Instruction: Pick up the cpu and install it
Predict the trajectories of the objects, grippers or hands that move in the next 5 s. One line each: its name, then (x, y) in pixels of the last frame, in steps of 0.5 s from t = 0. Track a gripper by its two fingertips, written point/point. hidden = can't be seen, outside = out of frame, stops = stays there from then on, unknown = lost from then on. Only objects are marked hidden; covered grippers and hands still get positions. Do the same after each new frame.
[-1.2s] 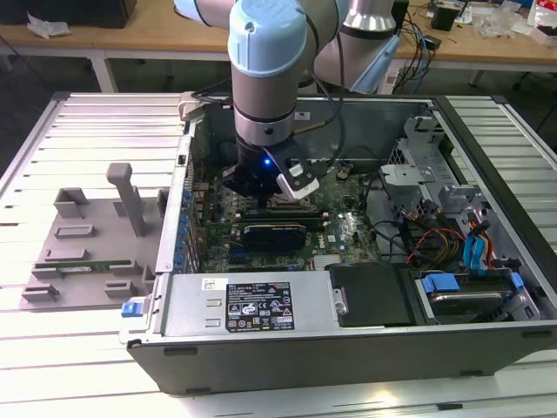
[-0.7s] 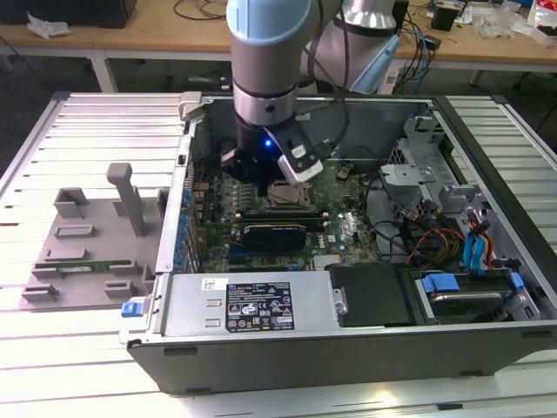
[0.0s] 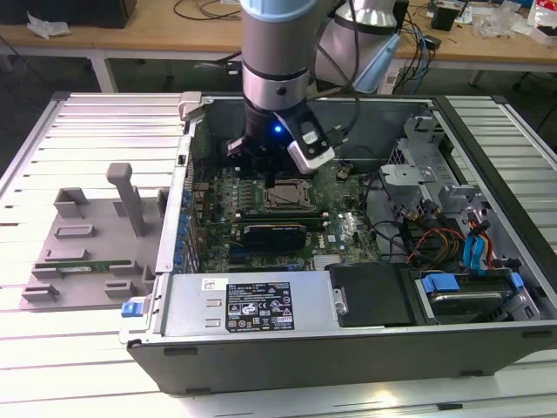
gripper: (266, 185)/(266, 185) (275, 199)/(274, 199) (276, 199)/(275, 199) (269, 203)/(269, 203) (266, 210)/(265, 211) (265, 214)/(265, 214) (263, 214)/(263, 214) (262, 210)/(262, 210) (260, 208)/(260, 208) (273, 204)/(273, 204) (278, 202)/(277, 202)

